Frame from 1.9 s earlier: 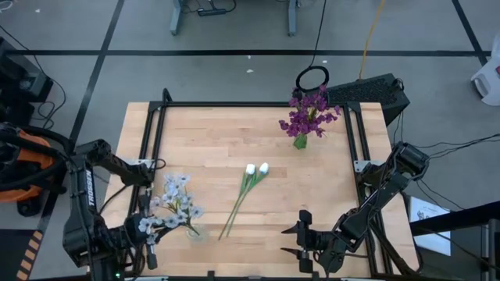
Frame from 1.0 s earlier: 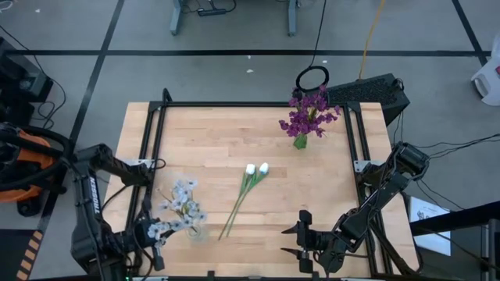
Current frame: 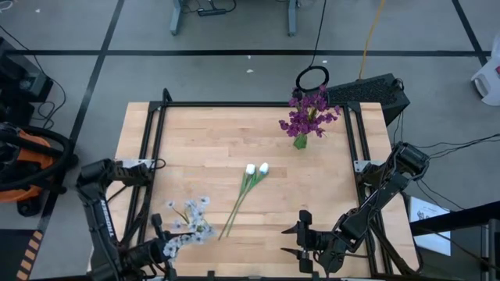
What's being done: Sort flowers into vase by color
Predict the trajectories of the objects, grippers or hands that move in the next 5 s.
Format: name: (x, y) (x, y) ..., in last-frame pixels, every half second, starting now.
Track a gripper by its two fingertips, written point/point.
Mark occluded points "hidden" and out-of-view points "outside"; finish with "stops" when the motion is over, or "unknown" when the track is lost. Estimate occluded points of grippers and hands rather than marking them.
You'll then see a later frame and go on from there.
light blue flower bunch: (191, 226) (198, 222) stops
robot's left gripper: (193, 232)/(193, 233) (196, 228)/(196, 229) (196, 227)/(196, 228) (194, 228)/(194, 229) (194, 225)/(196, 230) (186, 227)/(190, 239) (180, 234)/(183, 246) (179, 226)/(182, 239) (180, 190)/(184, 204) (195, 139)/(204, 148) (223, 150)/(224, 155)

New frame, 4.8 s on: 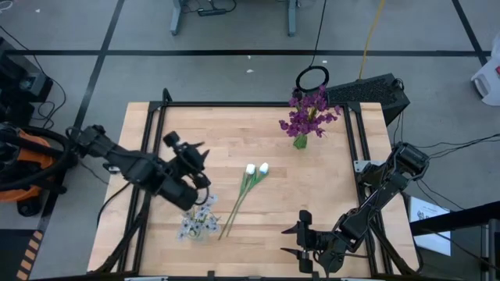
robot's left gripper: (204, 142)/(209, 148) (237, 143)/(237, 145) (247, 151)/(247, 153) (246, 163)/(246, 164) (243, 178)/(243, 179) (241, 189)/(241, 190) (239, 189)/(241, 196) (237, 187)/(241, 198) (238, 190)/(241, 200) stops
robot's right gripper: (281, 248)/(282, 234) (279, 244)/(280, 230) (275, 237)/(275, 223) stops

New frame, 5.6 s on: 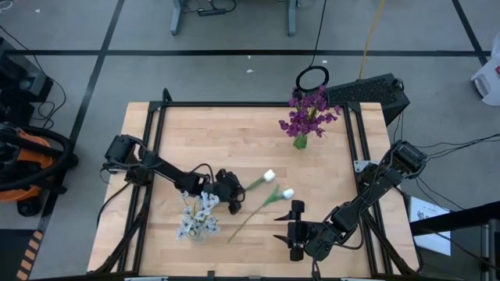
white tulip: (245, 190) (241, 177) (238, 163) (235, 150) (238, 177) (243, 179) (243, 181) (243, 183) (243, 184) (242, 187) (243, 190)
robot's left gripper: (244, 191)/(244, 191) (255, 182)/(255, 182) (243, 165)/(243, 165) (230, 154)/(230, 154) (237, 182)/(237, 182) (243, 183)/(243, 183) (242, 186)/(242, 186) (243, 187)/(243, 187) (242, 189)/(242, 189) (242, 190)/(242, 190) (241, 195)/(241, 195)
robot's right gripper: (274, 235)/(274, 220) (273, 234)/(274, 220) (273, 234)/(274, 220) (266, 220)/(270, 207) (249, 207)/(252, 192) (243, 202)/(244, 189) (234, 196)/(236, 183) (219, 202)/(220, 190) (217, 203)/(218, 194) stops

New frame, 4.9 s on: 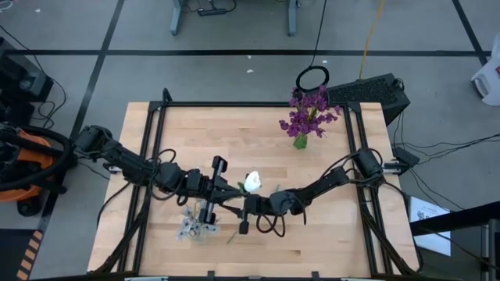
white tulip: (243, 190) (242, 191) (228, 190) (244, 194) (238, 179) (237, 178) (234, 176) (234, 175) (234, 175) (234, 175) (236, 179)
robot's left gripper: (241, 193)/(241, 193) (240, 195)/(240, 195) (239, 182)/(238, 195) (227, 178)/(225, 194) (234, 184)/(233, 201) (239, 173)/(239, 189) (247, 175)/(247, 191) (248, 174)/(248, 190) (245, 172)/(245, 188) (245, 180)/(244, 188) (245, 185)/(245, 185)
robot's right gripper: (219, 204)/(220, 197) (220, 201)/(221, 201) (234, 194)/(234, 194) (247, 196)/(247, 196) stops

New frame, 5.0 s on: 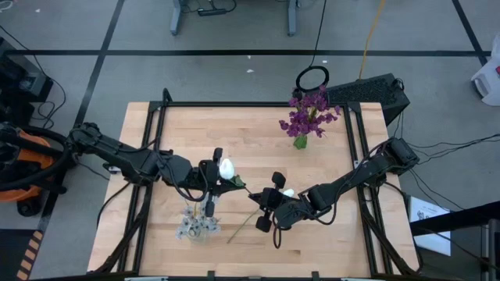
white tulip: (236, 179) (223, 172) (182, 159) (166, 179) (155, 177) (144, 168) (139, 169) (148, 190) (157, 206) (162, 208) (164, 210)
robot's left gripper: (245, 185)/(245, 185) (235, 181)/(235, 182) (196, 170)/(196, 171) (179, 193)/(179, 193) (167, 203)/(167, 203) (158, 187)/(158, 188) (145, 172)/(145, 173) (158, 203)/(158, 203) (171, 216)/(171, 216) (175, 215)/(175, 216) (177, 217)/(177, 217)
robot's right gripper: (249, 195)/(249, 195) (249, 204)/(252, 195) stops

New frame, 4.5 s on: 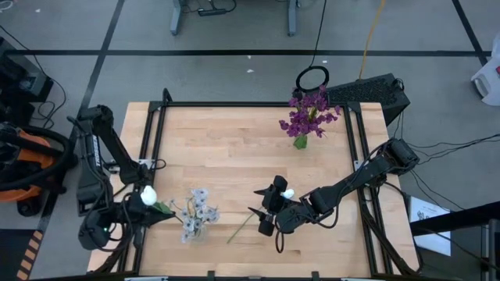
white tulip: (162, 208) (164, 210) (168, 214) (173, 219) (180, 221) (182, 223) (178, 222) (177, 217) stops
robot's left gripper: (175, 215)/(175, 216) (177, 217)/(177, 217) (180, 220)/(180, 221) (187, 224)/(187, 225) (192, 226)/(192, 227) (191, 226)/(191, 234) (184, 230)/(183, 238) (174, 239)/(172, 248) (179, 247)/(178, 255) (184, 245)/(183, 254) (182, 245)/(179, 253)
robot's right gripper: (248, 207)/(254, 192) (248, 207)/(254, 192) (248, 207)/(254, 192) (248, 207)/(254, 192) (248, 207)/(254, 192) (248, 208)/(254, 193) (253, 215)/(257, 201) (257, 227)/(261, 213) (264, 219)/(265, 210) (264, 212)/(265, 206) (266, 217)/(266, 209)

